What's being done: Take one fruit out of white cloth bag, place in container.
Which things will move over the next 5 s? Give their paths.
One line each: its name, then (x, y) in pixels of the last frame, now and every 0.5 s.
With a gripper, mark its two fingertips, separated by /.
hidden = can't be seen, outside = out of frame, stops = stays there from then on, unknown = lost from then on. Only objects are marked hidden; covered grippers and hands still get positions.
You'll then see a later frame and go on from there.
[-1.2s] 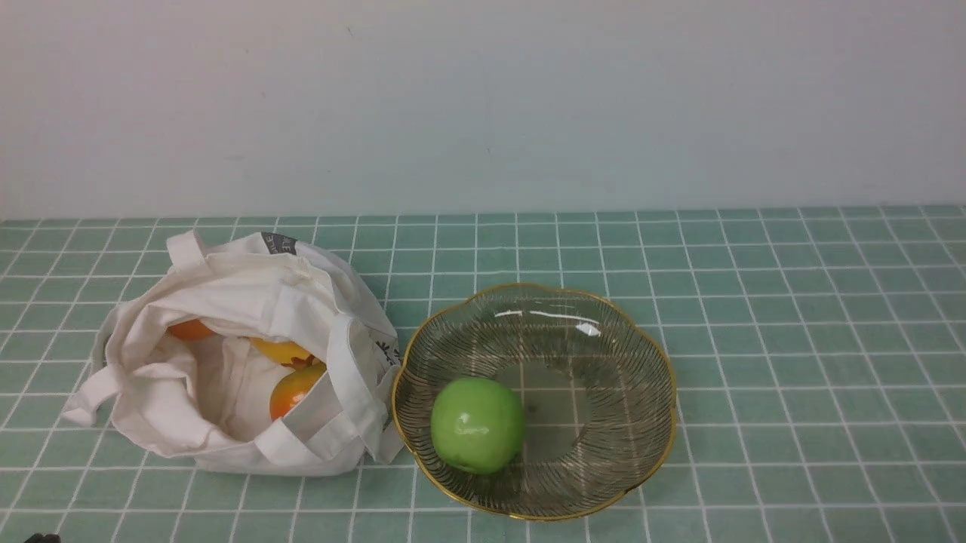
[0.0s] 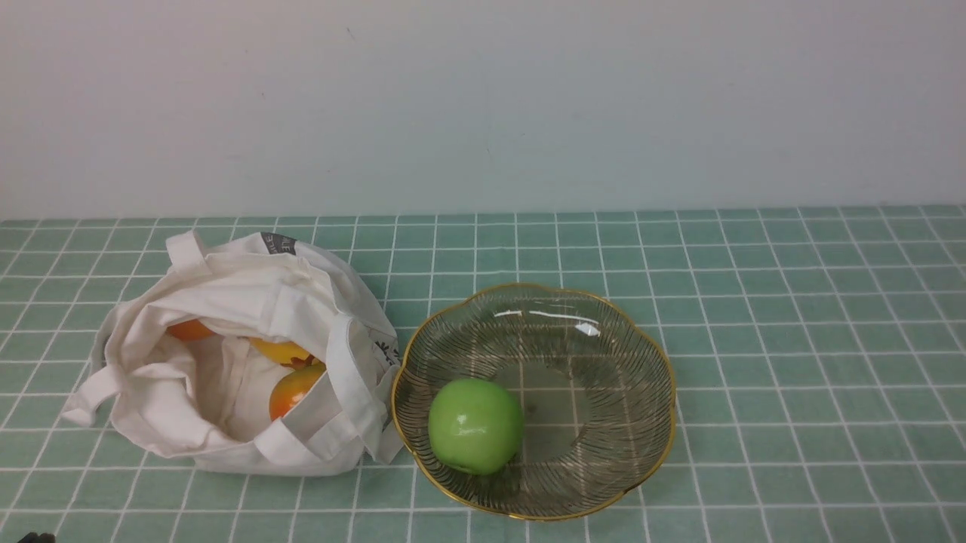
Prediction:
red-orange pomegranate: (303, 400) (303, 400) (303, 400) (303, 400) (303, 400) (303, 400) (300, 407) (298, 364) (296, 321) (519, 340) (588, 394)
robot's left gripper: outside (0, 461)/(0, 461) outside (197, 354)/(197, 354) (263, 355)/(292, 355) (256, 376)/(318, 383) (280, 396)/(340, 397) (275, 399)/(332, 402) (201, 308)/(271, 317) (510, 308)/(579, 329) (534, 374)/(601, 399)

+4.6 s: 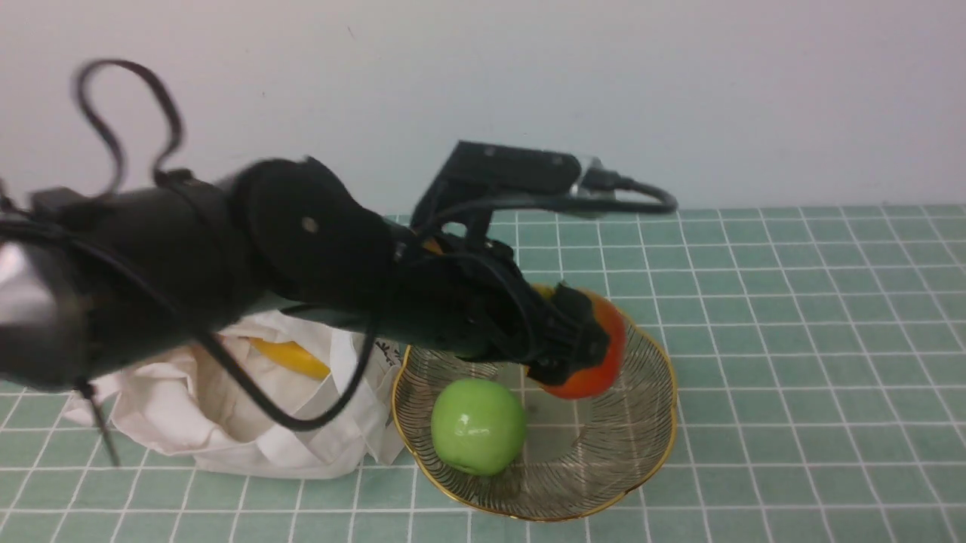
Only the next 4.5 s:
red-orange pomegranate: (575, 347) (591, 406) (583, 385) (542, 349) (535, 342) stops
robot's left gripper: (532, 324)/(600, 346) (531, 373)/(605, 400) (517, 290)/(526, 295) (275, 263)/(275, 263) (48, 404)/(48, 404) outside outside stops

